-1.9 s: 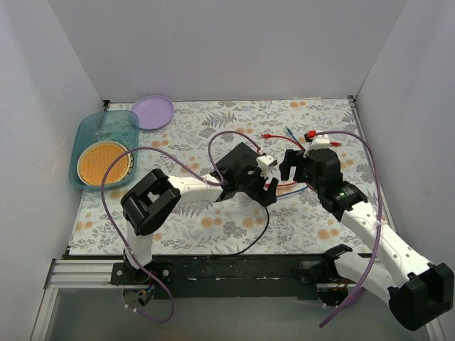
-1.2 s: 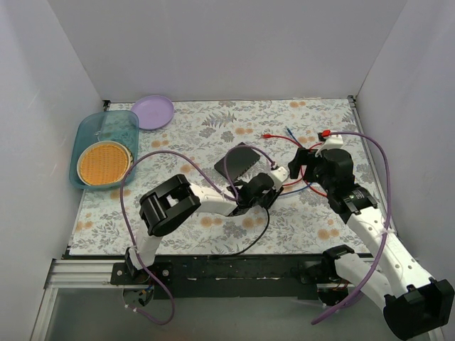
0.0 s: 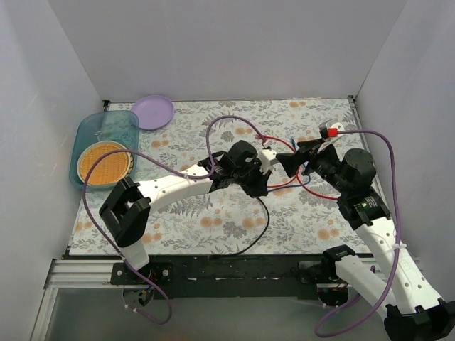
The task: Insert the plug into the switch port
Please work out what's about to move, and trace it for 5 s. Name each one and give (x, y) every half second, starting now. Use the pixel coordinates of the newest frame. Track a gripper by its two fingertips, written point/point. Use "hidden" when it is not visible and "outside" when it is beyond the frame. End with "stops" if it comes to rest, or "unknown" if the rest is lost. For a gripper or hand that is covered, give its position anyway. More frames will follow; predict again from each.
blue ethernet cable: (294, 168) (283, 163) (283, 170) (283, 179) (284, 182) (286, 179) (286, 179) (286, 179) (286, 180) (276, 178) (270, 184)
robot's left gripper: (265, 191)/(267, 192) (252, 179)/(253, 180) (256, 178)/(257, 180) (256, 178)/(257, 179) (245, 158)/(258, 173) (240, 148)/(254, 153) (253, 154)/(258, 154) (257, 155)/(259, 155) (259, 155)/(260, 155) (245, 164)/(246, 166) (249, 163)/(249, 165)
robot's right gripper: (277, 154)/(297, 143) (269, 171)/(285, 156) (261, 182)/(270, 168) (258, 181)/(262, 174) (264, 173)/(264, 173) (274, 167)/(274, 167) (272, 169)/(272, 169) (273, 168)/(273, 168) (270, 170)/(273, 167) (251, 169)/(261, 152) (247, 171)/(248, 169)

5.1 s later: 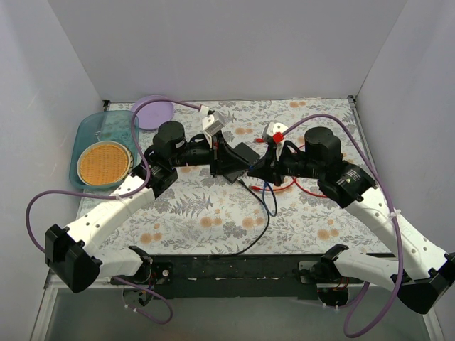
blue ethernet cable: (269, 186) (278, 180) (282, 177) (282, 178) (281, 177) (279, 176) (277, 174) (272, 170) (270, 173) (270, 180) (271, 183)
robot's left gripper: (249, 163)/(249, 165) (250, 139)/(263, 149) (255, 150)/(264, 152) (262, 148)/(265, 149) (264, 149)/(266, 149) (264, 154)/(265, 155) (261, 154)/(263, 154) (248, 151)/(249, 151) (246, 161)/(247, 162) (250, 163)/(251, 165) (251, 165)/(252, 167)
robot's right gripper: (248, 170)/(248, 170) (260, 159)/(260, 159) (266, 155)/(266, 155) (265, 157)/(265, 157) (264, 159)/(267, 156) (261, 160)/(267, 155) (258, 163)/(269, 152) (253, 168)/(270, 150) (255, 168)/(268, 149) (252, 176)/(255, 163) (252, 175)/(253, 167)

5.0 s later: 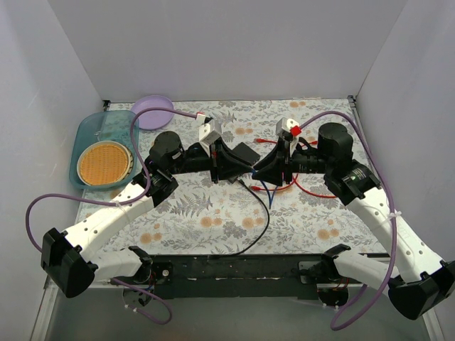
blue ethernet cable: (271, 183) (271, 183) (273, 181) (276, 178) (282, 176) (285, 178) (287, 180) (293, 183) stops
robot's left gripper: (251, 165)/(252, 167) (251, 165)/(251, 167) (236, 139)/(251, 155) (233, 138)/(250, 151) (233, 139)/(250, 151) (234, 140)/(251, 152) (229, 143)/(248, 151) (218, 149)/(235, 150) (220, 159)/(236, 159) (219, 150)/(235, 151) (222, 152)/(237, 152)
robot's right gripper: (252, 175)/(253, 167) (252, 173)/(252, 173) (254, 169)/(254, 169) (259, 165)/(259, 165) (264, 166)/(264, 166) (265, 167)/(265, 167) (258, 178)/(258, 178) (257, 182)/(258, 182) (258, 186)/(259, 186) (253, 177)/(253, 177) (254, 179)/(254, 179)

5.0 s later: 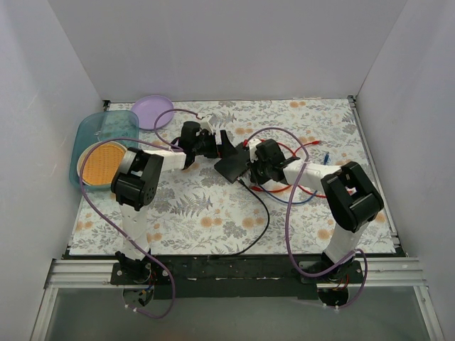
black network switch: (237, 162) (236, 162) (235, 162) (234, 161) (234, 161) (233, 161) (233, 162) (235, 165) (237, 168) (237, 173) (237, 175)
robot's left gripper: (222, 151)/(237, 151) (225, 152)/(240, 152) (226, 152)/(240, 153) (226, 152)/(239, 152) (226, 153)/(239, 152) (225, 153)/(239, 153) (225, 153)/(237, 154) (228, 156)/(239, 157) (234, 162)/(244, 165) (235, 167)/(244, 169) (234, 169)/(244, 171)

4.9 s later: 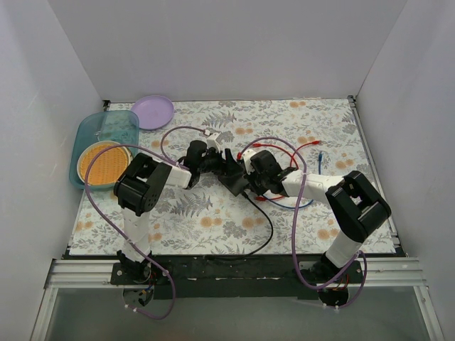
black network switch: (237, 175) (238, 176) (241, 178) (244, 180) (246, 183) (239, 183) (235, 184) (235, 185) (236, 185) (236, 184) (235, 182)
robot's left gripper: (234, 168)/(244, 170) (236, 170)/(247, 172) (240, 173)/(250, 174) (242, 173)/(252, 173) (243, 176)/(253, 176) (233, 177)/(246, 175) (226, 177)/(240, 173) (226, 178)/(240, 175) (228, 179)/(242, 176) (229, 179)/(238, 177) (227, 177)/(232, 176)
robot's right gripper: (252, 187)/(252, 187) (254, 188)/(254, 188) (259, 191)/(259, 191) (259, 191)/(259, 191) (262, 195)/(262, 194) (250, 191)/(258, 185) (244, 186)/(258, 176) (250, 195)/(259, 188) (255, 201)/(257, 200) (257, 199)/(257, 199) (254, 196)/(254, 196)

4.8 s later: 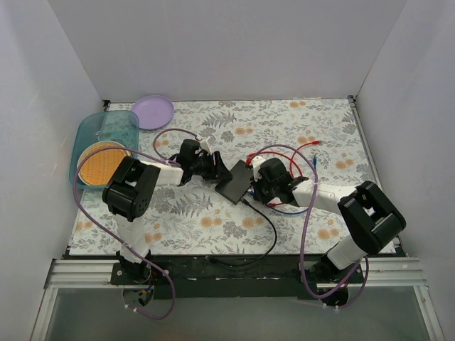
black network switch: (235, 183) (234, 180) (235, 179) (235, 179) (237, 181) (238, 181) (237, 185) (230, 190) (230, 196) stops
black cable: (255, 239) (253, 237) (252, 237) (252, 237) (256, 238) (258, 239) (270, 237) (269, 240) (277, 248) stops
robot's left gripper: (227, 177)/(233, 176) (227, 175)/(232, 175) (229, 174)/(234, 174) (230, 174)/(235, 174) (231, 177)/(237, 176) (232, 177)/(238, 177) (229, 184)/(239, 184) (218, 190)/(237, 190) (216, 191)/(237, 191) (235, 181)/(253, 185) (265, 197)/(277, 205)
robot's right gripper: (255, 197)/(255, 197) (253, 195)/(253, 195) (254, 195)/(254, 195) (254, 195)/(254, 195) (256, 195)/(256, 195) (257, 195)/(257, 195) (259, 197)/(259, 197) (251, 200)/(252, 199) (239, 195)/(248, 186) (262, 179)/(275, 173) (283, 181)/(298, 179)

